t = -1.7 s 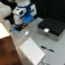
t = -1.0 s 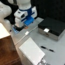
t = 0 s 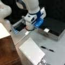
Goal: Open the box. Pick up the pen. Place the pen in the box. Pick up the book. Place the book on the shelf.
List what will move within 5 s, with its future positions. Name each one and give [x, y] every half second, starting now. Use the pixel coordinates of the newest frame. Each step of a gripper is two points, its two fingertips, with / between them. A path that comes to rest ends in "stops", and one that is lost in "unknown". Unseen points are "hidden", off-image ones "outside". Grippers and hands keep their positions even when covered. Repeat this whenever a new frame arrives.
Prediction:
gripper: [35, 29]/[41, 23] [39, 30]/[45, 23] [42, 31]/[48, 25] [44, 33]/[49, 25] [45, 33]/[49, 26] [45, 33]/[48, 25] [45, 34]/[48, 26] [45, 35]/[47, 27] [45, 35]/[47, 27] [45, 34]/[47, 28] [46, 32]/[46, 31]

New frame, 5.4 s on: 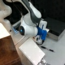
gripper: [46, 32]/[46, 32] [46, 32]/[46, 32] [45, 35]/[47, 29] [46, 35]/[48, 28] [47, 34]/[49, 26] [47, 33]/[49, 26] [48, 33]/[49, 25] [48, 32]/[49, 26] [48, 30]/[48, 29] [48, 30]/[48, 29] [48, 28]/[48, 27]

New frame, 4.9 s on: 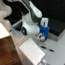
black hinged box lid: [53, 24] [53, 22] [54, 19] [54, 17] [55, 16] [56, 14] [57, 13] [58, 12] [59, 12] stops
gripper: [48, 29]/[48, 28] [49, 26]/[49, 25] [51, 20]/[51, 19] [52, 16]/[52, 15] [53, 14]/[53, 13] [54, 11]/[54, 10] [57, 8]/[58, 7] [60, 9]/[61, 7] [63, 12]/outside [64, 10]/outside [64, 9]/outside

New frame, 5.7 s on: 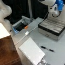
gripper: [60, 9]/[62, 0] [55, 14]/[58, 5] [47, 17]/[51, 9] [39, 21]/[44, 14] [37, 24]/[41, 18] [41, 29]/[42, 23] [47, 36]/[45, 30] [49, 41]/[45, 34] [49, 44]/[46, 38] [49, 48]/[46, 41] [48, 49]/[46, 43]

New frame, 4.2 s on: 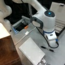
gripper: [49, 46]/[46, 39] [49, 49]/[46, 42] [48, 50]/[45, 43] [48, 51]/[46, 44] [48, 51]/[45, 44] [48, 51]/[45, 44] [48, 52]/[45, 45] [48, 52]/[46, 45] [48, 52]/[46, 46] [47, 50]/[46, 48] [47, 49]/[46, 48]

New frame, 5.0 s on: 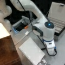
black pen: [48, 49] [47, 44] [46, 40] [46, 35] [48, 30] [50, 26] [51, 23] [51, 22] [51, 23] [52, 24] [52, 25]
gripper: [47, 49]/[46, 48] [46, 45]/[46, 44] [45, 41]/[45, 40] [44, 35]/[44, 35] [46, 30]/[47, 29] [48, 26]/[49, 25] [50, 23]/[51, 22] [50, 22]/[50, 22] [50, 23]/[50, 23] [51, 25]/[51, 24] [50, 26]/[52, 24]

